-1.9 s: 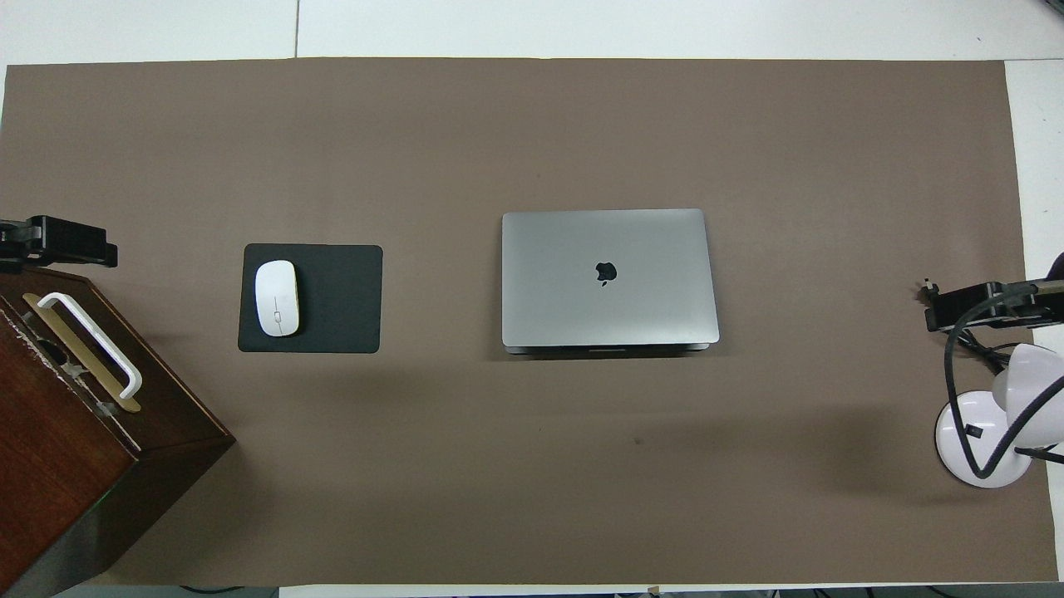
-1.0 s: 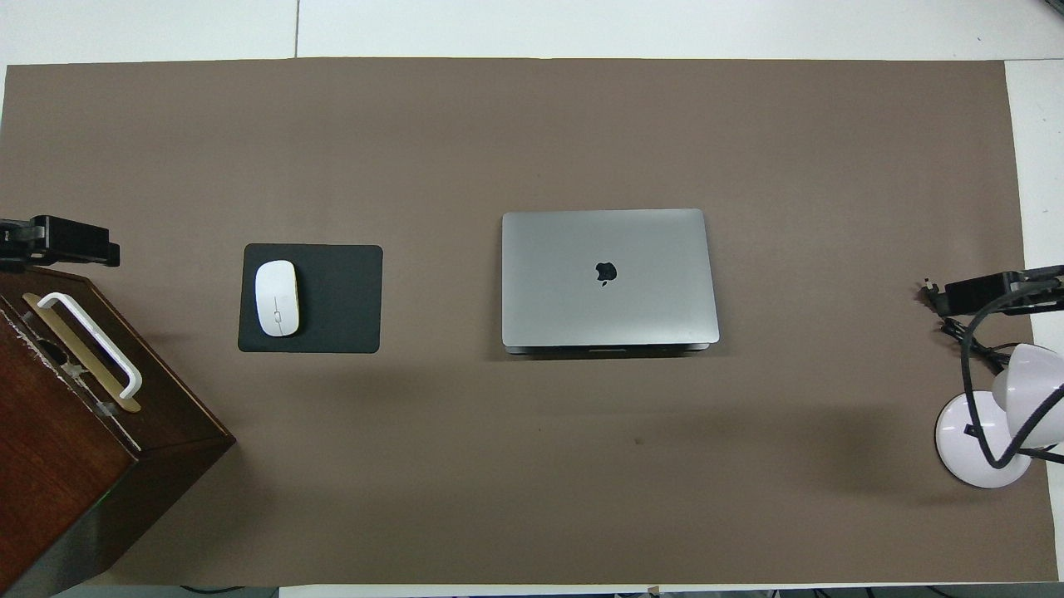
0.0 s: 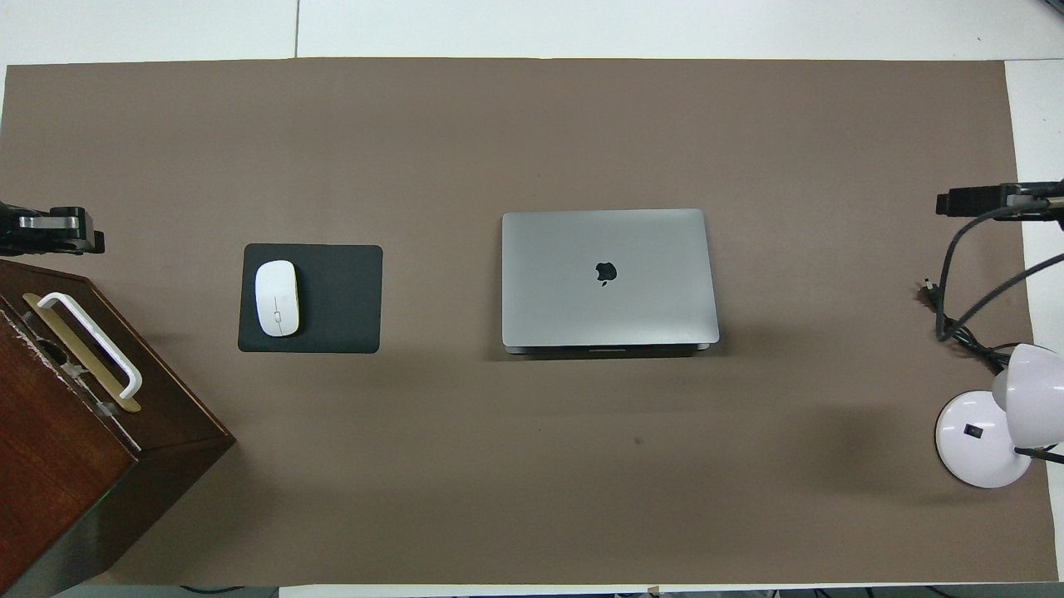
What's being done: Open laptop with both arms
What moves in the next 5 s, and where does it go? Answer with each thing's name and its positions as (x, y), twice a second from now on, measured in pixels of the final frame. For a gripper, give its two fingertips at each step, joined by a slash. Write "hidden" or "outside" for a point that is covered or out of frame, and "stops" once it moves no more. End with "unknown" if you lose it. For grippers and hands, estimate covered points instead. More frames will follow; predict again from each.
robot's left gripper: (91, 240)/(84, 241) (163, 257)/(162, 257) (266, 290)/(266, 290) (331, 301)/(330, 300) (389, 305)/(388, 305) (446, 319)/(446, 319) (491, 335)/(490, 335) (505, 337)/(505, 337) (515, 329)/(515, 329) stops
robot's right gripper: (1010, 193)/(932, 193) (861, 175)/(807, 161) (706, 239)/(674, 200) (632, 302)/(606, 260) (617, 350)/(597, 306) (631, 367)/(611, 323) (641, 363)/(620, 320) (655, 354)/(634, 312) (656, 335)/(634, 293) (648, 322)/(625, 280) (635, 302)/(612, 259)

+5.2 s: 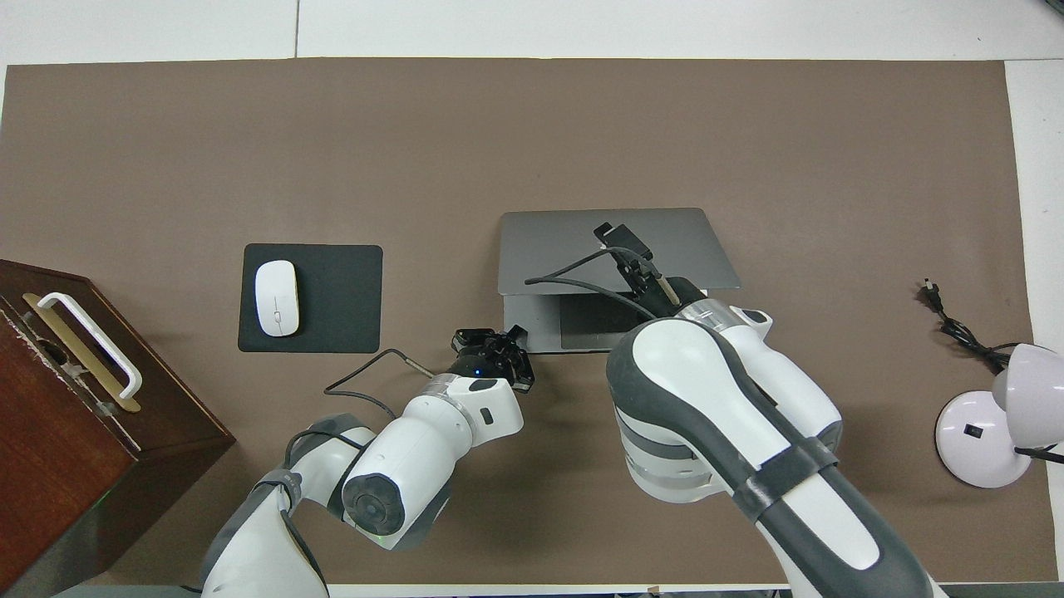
silver laptop: (612, 281) (609, 270) (609, 257) stops
robot's left gripper: (518, 328)/(517, 328) (518, 328)/(517, 328) (518, 328)/(517, 328) (518, 328)/(517, 328) (517, 327)/(517, 327) (516, 321)/(515, 321) (496, 307)/(496, 307) (441, 295)/(440, 295) (360, 269)/(359, 269) (240, 272)/(239, 272) (136, 273)/(114, 272)
robot's right gripper: (624, 279)/(603, 235) (650, 197)/(632, 148) (665, 182)/(648, 134) (636, 173)/(617, 123) (627, 120)/(601, 67) (782, 26)/(733, 1) (883, 67)/(818, 66) (965, 160)/(886, 161) (1028, 269)/(935, 263) outside/(973, 265) outside/(974, 287)

